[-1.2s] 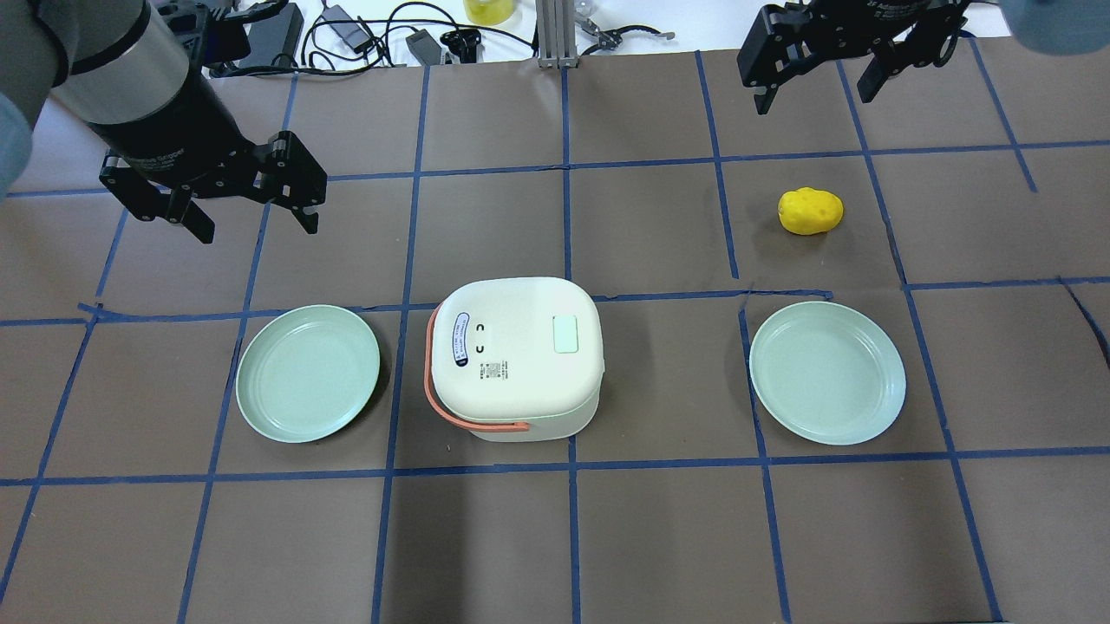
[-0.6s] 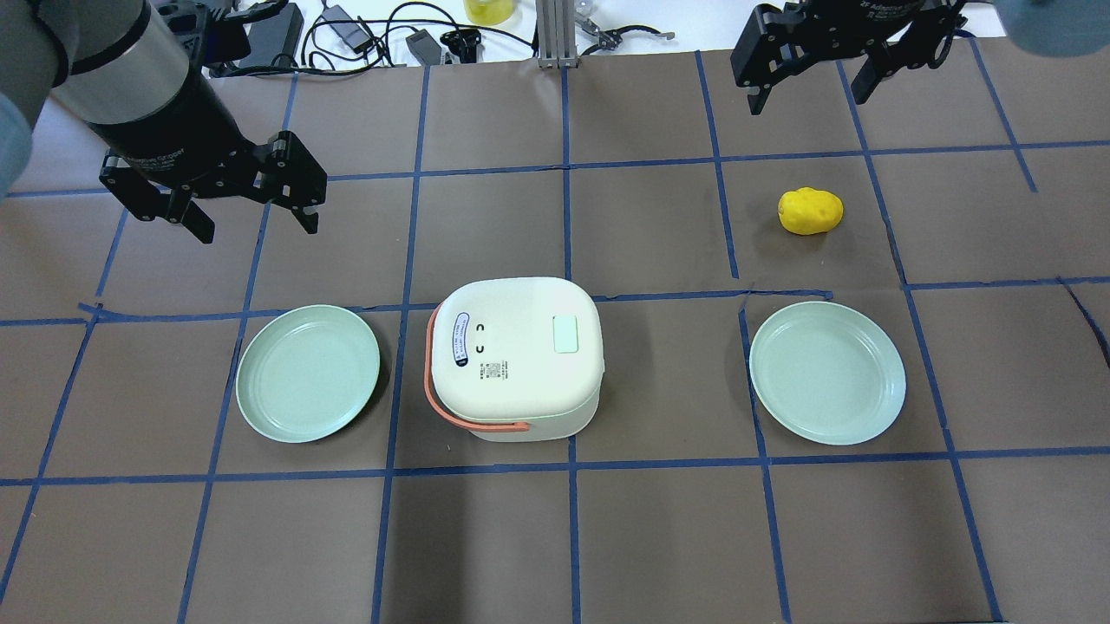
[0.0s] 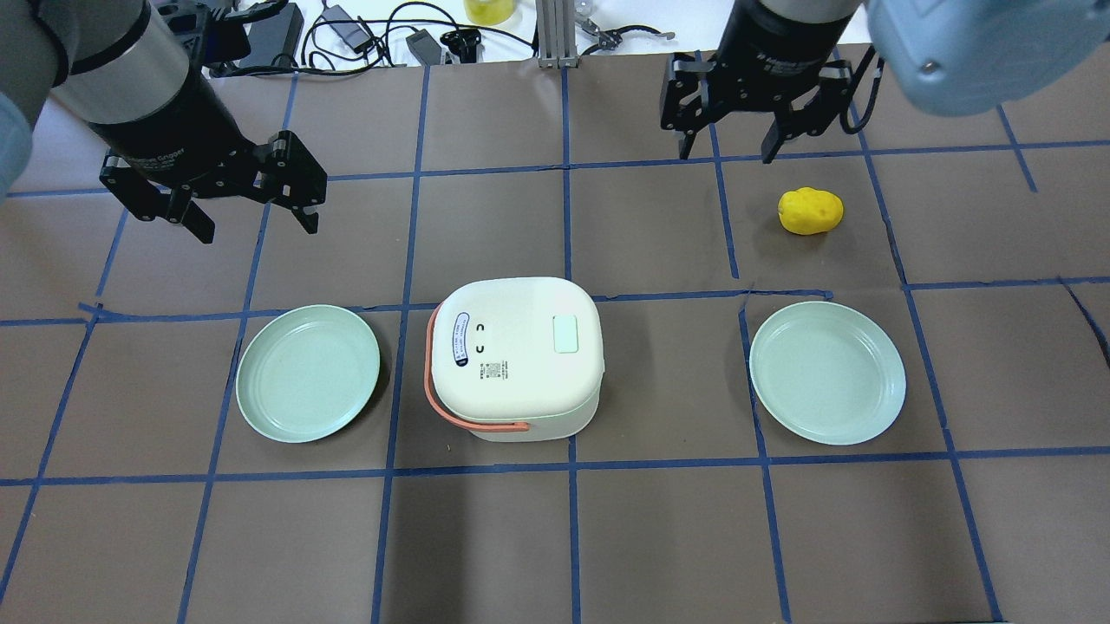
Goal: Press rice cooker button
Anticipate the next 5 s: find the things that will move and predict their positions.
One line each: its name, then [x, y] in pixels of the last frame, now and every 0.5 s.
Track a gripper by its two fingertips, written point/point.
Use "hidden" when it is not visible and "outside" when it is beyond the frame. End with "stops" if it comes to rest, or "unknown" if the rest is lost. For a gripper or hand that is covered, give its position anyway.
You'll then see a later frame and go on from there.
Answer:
white rice cooker lid: [517, 348] [517, 348] [517, 348] [517, 348] [517, 348] [516, 348] [514, 344] [445, 320] [419, 314] stops
robot's right gripper: [688, 148]/[768, 152] [640, 235]/[673, 238] [598, 302]/[598, 302] [576, 323]/[577, 323] [573, 327]/[574, 327] [574, 330]/[575, 330] [568, 306]/[587, 306] [596, 201]/[684, 206] [685, 143]/[780, 142] [710, 137]/[807, 135] [711, 141]/[809, 139]

